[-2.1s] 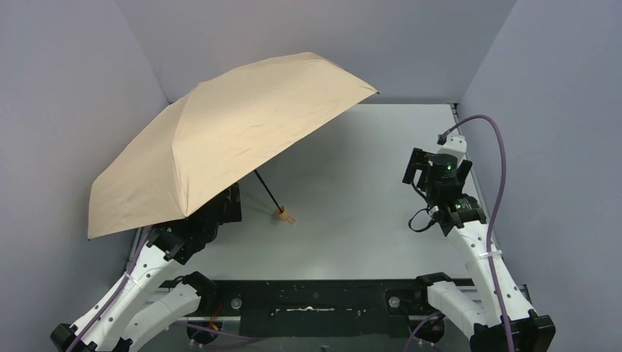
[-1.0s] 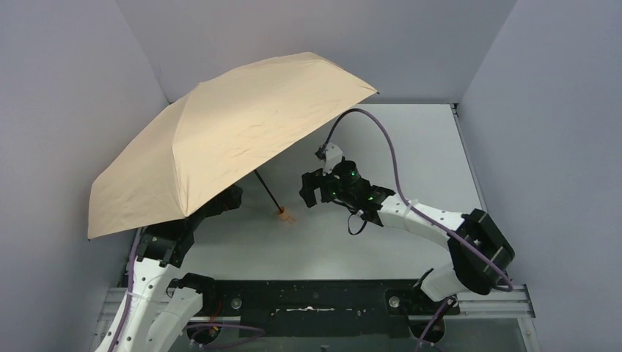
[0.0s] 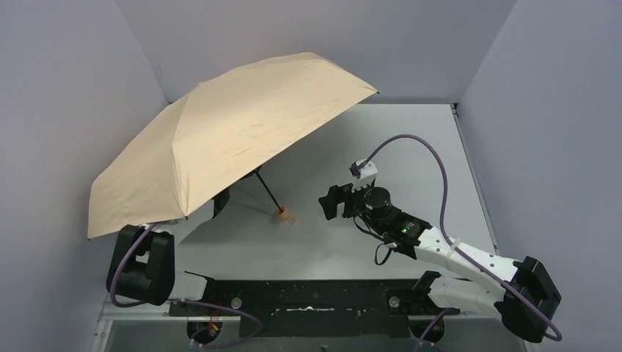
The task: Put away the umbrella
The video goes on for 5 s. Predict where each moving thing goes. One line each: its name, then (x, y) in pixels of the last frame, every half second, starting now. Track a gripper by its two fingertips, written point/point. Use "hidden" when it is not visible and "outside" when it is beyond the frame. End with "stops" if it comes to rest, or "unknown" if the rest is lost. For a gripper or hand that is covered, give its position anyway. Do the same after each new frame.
beige folding umbrella with black lining: (222, 138) (253, 128) (269, 99) (300, 103) (318, 111) (331, 115) (339, 116) (348, 116) (353, 117) (350, 118) (345, 118)
robot's left gripper: (254, 160)/(262, 157) (278, 160)/(280, 160) (296, 151)/(297, 151) (309, 183)/(311, 184) (317, 193)/(318, 193) (318, 195)/(320, 196) (317, 197)/(318, 198) (314, 196)/(319, 202) (318, 191)/(323, 196) (324, 190)/(325, 191) (323, 188)/(324, 189)
robot's right gripper: (319, 199)/(346, 189) (333, 200)/(362, 192) (337, 178)/(366, 177) (325, 151)/(348, 154) (322, 126)/(340, 134) (314, 118)/(326, 125) (313, 116)/(315, 117) (337, 108)/(338, 111) (336, 110)/(338, 114) (340, 114)/(343, 118) (333, 136)/(342, 143)

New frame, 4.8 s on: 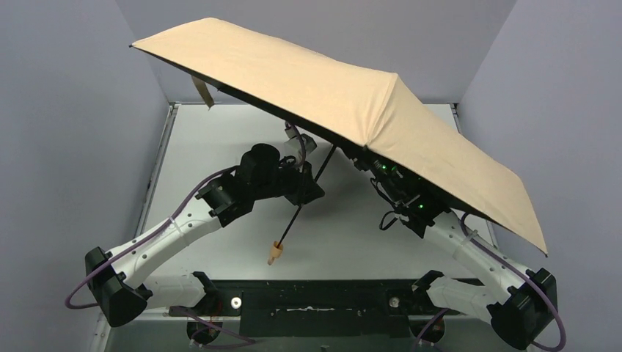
beige folding umbrella with black lining: (345, 119) (346, 117) (348, 115) (345, 113) (345, 113) (346, 113) (347, 114) (368, 105) (384, 105) (386, 116) (388, 116)
robot's left gripper: (323, 190)/(324, 191) (323, 188)/(324, 189) (325, 187)/(326, 187) (325, 187)/(327, 188) (325, 187)/(326, 188) (325, 189)/(326, 189) (325, 186)/(326, 187) (321, 172)/(323, 173) (319, 168)/(324, 171) (295, 190)/(316, 208) (281, 216)/(303, 235)
robot's right gripper: (336, 131)/(343, 138) (336, 135)/(342, 140) (347, 128)/(351, 131) (350, 107)/(349, 114) (350, 96)/(346, 102) (352, 95)/(350, 99) (349, 98)/(348, 100) (350, 109)/(352, 112) (337, 126)/(340, 129) (352, 132)/(356, 137) (358, 124)/(361, 128)

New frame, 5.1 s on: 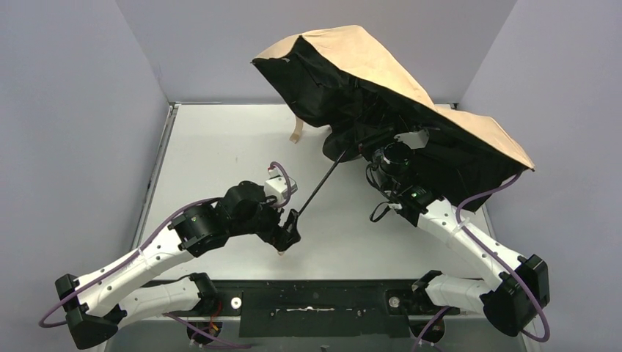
beige folding umbrella with black lining: (389, 115) (388, 119) (352, 152) (345, 156) (317, 123) (315, 148) (311, 167) (299, 165) (296, 179) stops
robot's left gripper: (281, 221)/(300, 237) (285, 231)/(290, 235) (289, 206)/(296, 211) (300, 191)/(306, 196) (259, 164)/(268, 168) (262, 194)/(271, 198) (282, 201)/(289, 203) (276, 195)/(283, 196) (267, 208)/(294, 214) (267, 205)/(282, 213) (220, 144)/(235, 144)
robot's right gripper: (359, 124)/(363, 128) (362, 123)/(365, 127) (319, 165)/(323, 168) (304, 180)/(308, 183) (260, 151)/(265, 154) (264, 182)/(270, 184) (285, 189)/(289, 193) (310, 196)/(324, 207) (359, 186)/(382, 192) (363, 171)/(387, 171) (392, 165)/(407, 168)

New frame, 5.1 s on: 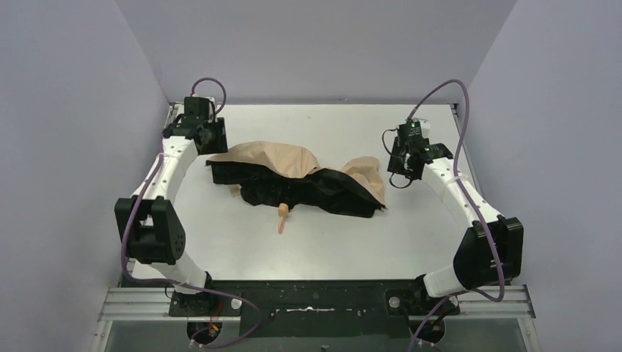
beige folding umbrella with black lining: (296, 181) (296, 181) (298, 183) (306, 188) (317, 193) (329, 196) stops
robot's left gripper: (210, 151)/(224, 150) (218, 162)/(232, 162) (252, 172)/(265, 173) (281, 189)/(293, 191) (307, 186)/(318, 188) (286, 159)/(304, 163) (275, 191)/(295, 195) (295, 198)/(315, 206) (293, 201)/(312, 208) (287, 190)/(307, 197) (281, 218)/(289, 220)
robot's right gripper: (395, 169)/(407, 171) (382, 186)/(390, 188) (356, 193)/(364, 193) (336, 197)/(343, 199) (324, 194)/(334, 201) (354, 195)/(374, 200) (376, 203)/(401, 208) (370, 211)/(389, 214) (337, 225)/(351, 228) (362, 199)/(381, 202) (368, 177)/(380, 179)

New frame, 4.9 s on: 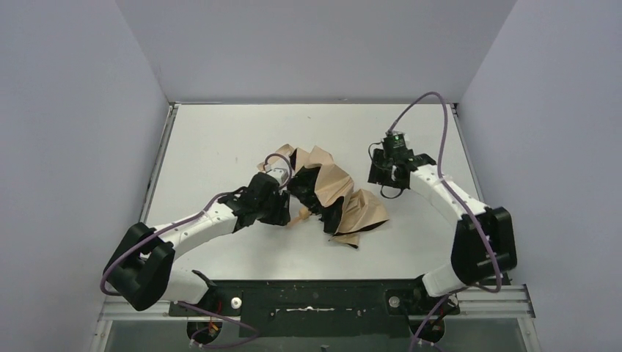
beige folding umbrella with black lining: (329, 195) (333, 194) (340, 196) (346, 199) (344, 199) (331, 197) stops
robot's left gripper: (279, 216)/(289, 219) (295, 222)/(298, 223) (303, 204)/(305, 205) (289, 206)/(297, 208) (285, 199)/(298, 204) (285, 193)/(299, 200) (286, 192)/(301, 200) (283, 194)/(298, 201) (276, 203)/(291, 212) (273, 203)/(288, 214) (280, 182)/(298, 203)
robot's right gripper: (372, 180)/(386, 183) (348, 173)/(353, 173) (351, 188)/(356, 189) (383, 185)/(397, 188) (366, 226)/(378, 228) (346, 216)/(359, 220) (356, 205)/(383, 203) (353, 170)/(377, 159) (336, 194)/(351, 181) (333, 210)/(343, 194) (335, 216)/(340, 201)

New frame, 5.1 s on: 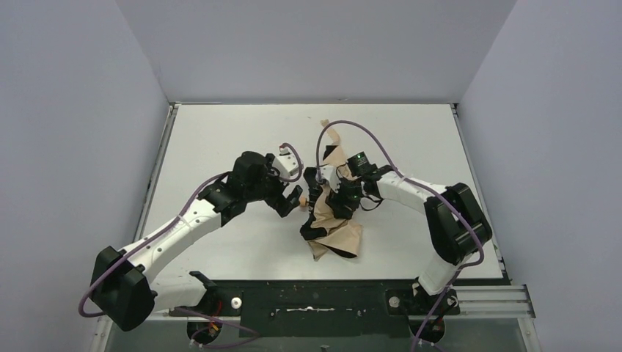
beige folding umbrella with black lining: (332, 202) (333, 205) (333, 205) (334, 205) (335, 206) (336, 209) (338, 215) (340, 218) (336, 210) (335, 202) (338, 199)
robot's left gripper: (282, 181)/(299, 202) (295, 180)/(306, 202) (302, 180)/(311, 200) (321, 187)/(327, 207) (325, 203)/(328, 225) (331, 201)/(333, 220) (327, 209)/(329, 228) (327, 221)/(327, 227) (325, 218)/(325, 222) (323, 206)/(322, 209) (325, 205)/(325, 208)
robot's right gripper: (335, 216)/(340, 201) (338, 215)/(339, 204) (338, 215)/(339, 203) (336, 212)/(338, 201) (338, 209)/(341, 198) (342, 217)/(348, 198) (345, 200)/(356, 177) (369, 159)/(388, 148) (364, 156)/(384, 142) (347, 186)/(358, 167) (343, 201)/(347, 179)

